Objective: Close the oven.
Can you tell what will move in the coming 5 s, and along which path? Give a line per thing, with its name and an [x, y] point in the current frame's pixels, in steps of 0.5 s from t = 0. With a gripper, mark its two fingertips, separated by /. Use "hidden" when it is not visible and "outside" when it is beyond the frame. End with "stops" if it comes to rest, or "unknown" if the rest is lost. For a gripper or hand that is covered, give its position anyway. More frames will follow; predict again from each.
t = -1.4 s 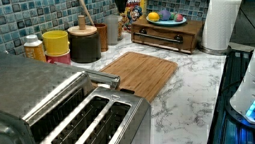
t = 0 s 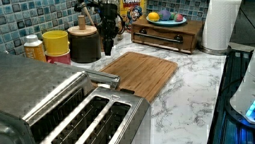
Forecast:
toaster oven door with steel handle: [81, 81] [81, 81] [81, 81] [81, 81] [81, 81] [81, 81] [81, 81] [81, 80] [79, 77] [75, 73] [68, 71]
black robot gripper: [108, 55]/[113, 45] [98, 57]/[104, 47] [90, 54]/[97, 45] [90, 60]/[96, 51] [86, 72]/[94, 61] [88, 73]/[93, 65] [88, 74]/[91, 70] [89, 75]/[92, 72] [87, 67]/[89, 64] [82, 59]/[84, 56] [70, 53]/[73, 51]

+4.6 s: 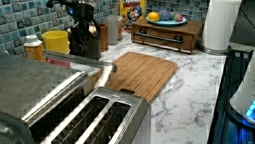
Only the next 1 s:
toaster oven door with steel handle: [74, 72] [66, 71] [55, 73]
black robot gripper: [81, 57]/[83, 54] [68, 53]/[70, 50] [48, 58]/[51, 55]

